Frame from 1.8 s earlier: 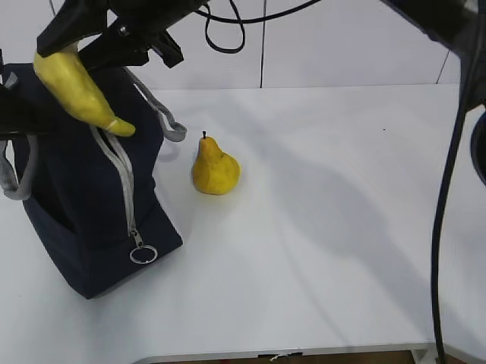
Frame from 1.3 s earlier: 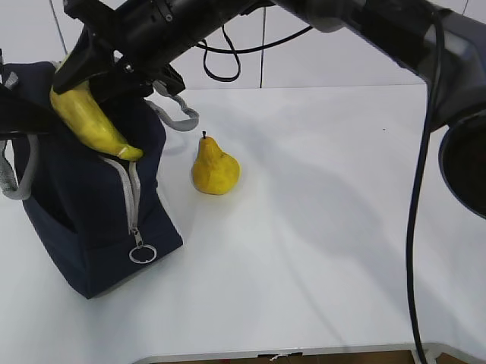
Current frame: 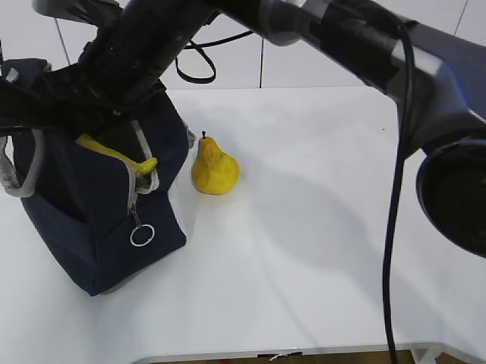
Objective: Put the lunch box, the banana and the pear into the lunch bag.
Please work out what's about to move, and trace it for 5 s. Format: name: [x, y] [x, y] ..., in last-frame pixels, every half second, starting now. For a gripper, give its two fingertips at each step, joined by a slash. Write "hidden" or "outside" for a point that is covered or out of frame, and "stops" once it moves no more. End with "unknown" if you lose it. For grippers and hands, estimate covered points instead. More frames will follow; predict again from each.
robot's right gripper: [51, 142]/[76, 137] [52, 157]/[95, 145] [62, 91]/[105, 80] [152, 20]/[191, 9] [203, 97]/[237, 80] [217, 140]/[251, 122] [238, 168]/[272, 147] [232, 155]/[267, 134] [201, 155]/[235, 132] [194, 150]/[229, 130] [181, 140]/[215, 121]

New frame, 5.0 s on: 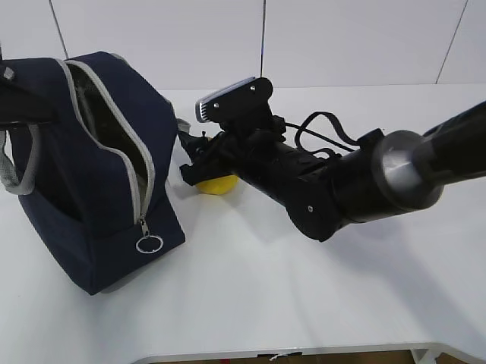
yellow pear: [215, 168] [215, 168] [215, 168] [215, 168] [215, 168] [215, 168] [215, 168] [215, 168] [215, 168] [216, 167] [234, 149]
robot's right gripper: [182, 141]/[216, 122] [190, 139]/[223, 122] [187, 147]/[220, 129] [186, 154]/[217, 135] [188, 155]/[216, 138] [194, 151]/[209, 142] [197, 150]/[212, 142] [197, 150]/[212, 141] [199, 149]/[211, 142] [201, 148]/[211, 143] [226, 136]/[237, 132]

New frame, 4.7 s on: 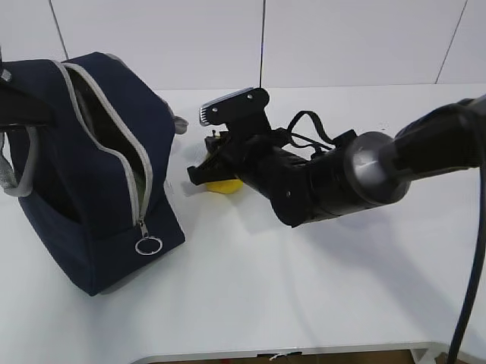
yellow pear: [223, 166] [241, 140] [237, 64] [170, 43] [114, 35] [102, 76] [93, 111] [104, 136] [115, 159] stops
robot's right gripper: [211, 146]/[221, 141] [228, 114]/[240, 110] [221, 31]/[235, 27] [121, 14]/[135, 4] outside [60, 17]/[75, 7] [64, 87]/[76, 76] [62, 112]/[77, 98] [62, 111]/[93, 84] [105, 68]/[143, 52] [135, 3]/outside

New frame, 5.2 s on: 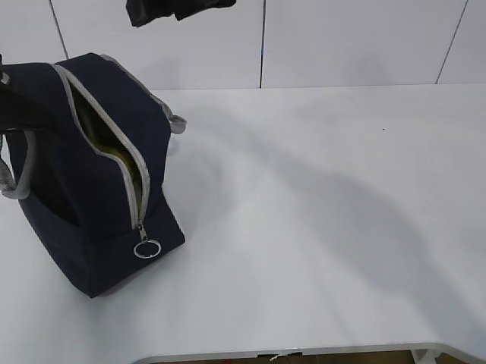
navy lunch bag with grey zipper: [94, 174] [94, 174] [93, 174] [93, 174] [97, 166] [107, 153] [158, 118] [203, 118] [265, 144] [272, 148] [274, 150]
robot's left gripper: [48, 118]/[49, 117] [48, 117]/[49, 117] [48, 117]/[49, 117] [48, 117]/[49, 116] [46, 115]/[48, 114] [61, 89]/[62, 88] [116, 59]/[118, 58] [160, 73]/[161, 72] [241, 78]/[242, 77] [242, 88]/[243, 88] [240, 92]/[242, 91]
robot's right gripper: [137, 21]/[176, 14] [116, 62]/[147, 56] [108, 88]/[136, 83] [111, 89]/[124, 87] [116, 85]/[117, 85] [139, 71]/[140, 70] [167, 39]/[169, 38] [239, 48]/[240, 47] [291, 81]/[292, 81] [310, 78]/[312, 77] [310, 85]/[312, 85]

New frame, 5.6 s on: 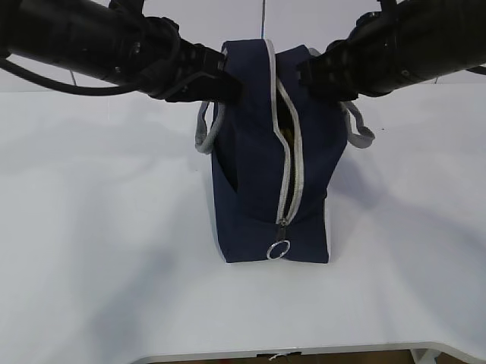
robot's left gripper: [240, 92]/[242, 92] [239, 90]/[240, 90] [239, 90]/[240, 89] [239, 89]/[240, 89] [239, 89]/[240, 89] [238, 90]/[241, 89] [235, 96]/[258, 95] [213, 71]/[236, 73] [173, 126]/[195, 133] [198, 135]/[220, 132] [211, 156]/[233, 154]
robot's right gripper: [306, 87]/[316, 85] [301, 76]/[330, 71] [330, 80]/[358, 66] [344, 119]/[370, 100] [334, 253]/[345, 210] [338, 266]/[347, 218] [338, 266]/[347, 219] [338, 266]/[347, 219] [338, 259]/[347, 213] stops

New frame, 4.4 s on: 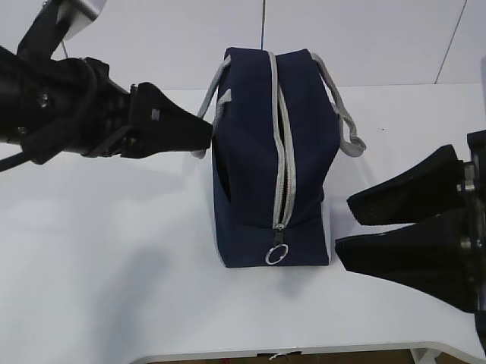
navy lunch bag with grey zipper: [273, 158] [273, 158] [273, 158] [274, 158] [274, 158] [274, 158] [275, 158] [276, 157] [280, 156] [286, 158] [289, 158]
robot's left gripper: [190, 135]/[212, 133] [209, 159]/[231, 157] [219, 163]/[240, 161] [235, 175]/[243, 175] [238, 175]/[239, 175] [239, 175]/[239, 175] [239, 175]/[239, 175] [239, 175]/[239, 175] [244, 175]/[244, 175] [253, 175]/[253, 175] [254, 174]/[254, 174]
robot's right gripper: [338, 259]/[347, 213] [338, 259]/[347, 213] [338, 259]/[347, 213] [338, 259]/[347, 213] [338, 259]/[347, 213] [325, 270]/[330, 224] [308, 288]/[310, 247] [311, 315]/[318, 276] [298, 278]/[309, 242] [295, 302]/[303, 266] [292, 283]/[301, 250]

